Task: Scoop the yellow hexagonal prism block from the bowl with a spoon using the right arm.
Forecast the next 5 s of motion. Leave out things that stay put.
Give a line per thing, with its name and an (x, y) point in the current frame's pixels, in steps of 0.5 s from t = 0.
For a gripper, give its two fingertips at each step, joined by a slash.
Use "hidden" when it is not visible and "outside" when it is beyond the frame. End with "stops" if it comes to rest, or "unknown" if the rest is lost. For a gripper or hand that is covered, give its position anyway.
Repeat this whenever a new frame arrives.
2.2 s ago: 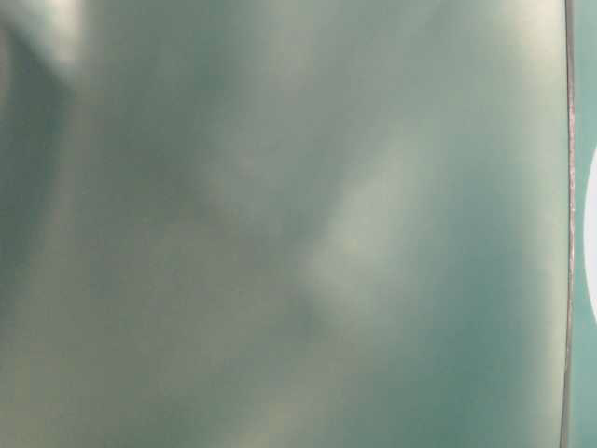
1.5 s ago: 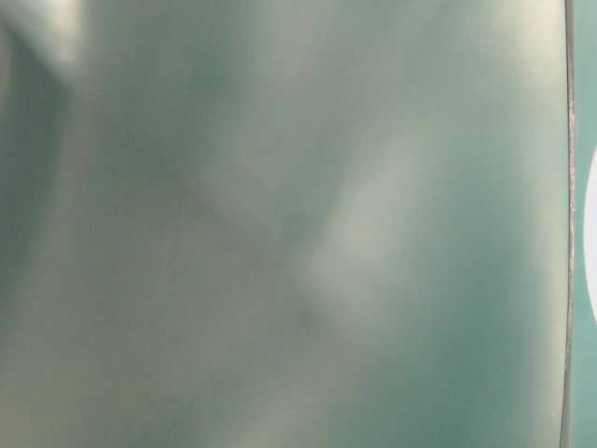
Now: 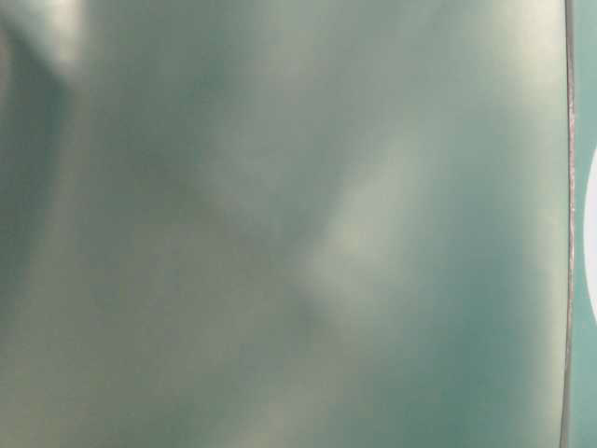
red plastic spoon: hidden hidden hidden hidden hidden hidden hidden hidden hidden (546, 74) (539, 92)
robot's right gripper: outside outside outside outside outside outside outside outside outside (495, 8)/(494, 27) (493, 69)/(494, 73)

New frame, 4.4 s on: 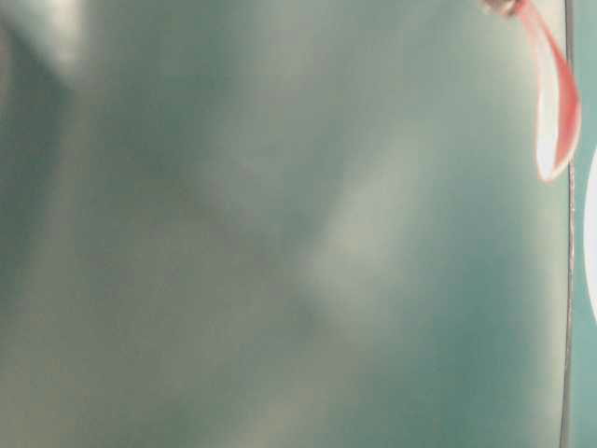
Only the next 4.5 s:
red plastic spoon: (548, 71) (535, 91) (554, 97) (575, 103) (576, 116) (569, 175) (569, 212) (545, 246) (421, 234) (369, 208)
yellow hexagonal prism block: hidden hidden hidden hidden hidden hidden hidden hidden (431, 295) (368, 257)
robot's right gripper: outside/(506, 9) (490, 62)/(491, 67) (537, 94)/(534, 99) (580, 110)/(571, 114) outside outside/(588, 206) (584, 235)/(570, 228) (533, 246)/(525, 238) (365, 207)/(370, 200) (326, 169)/(337, 167)

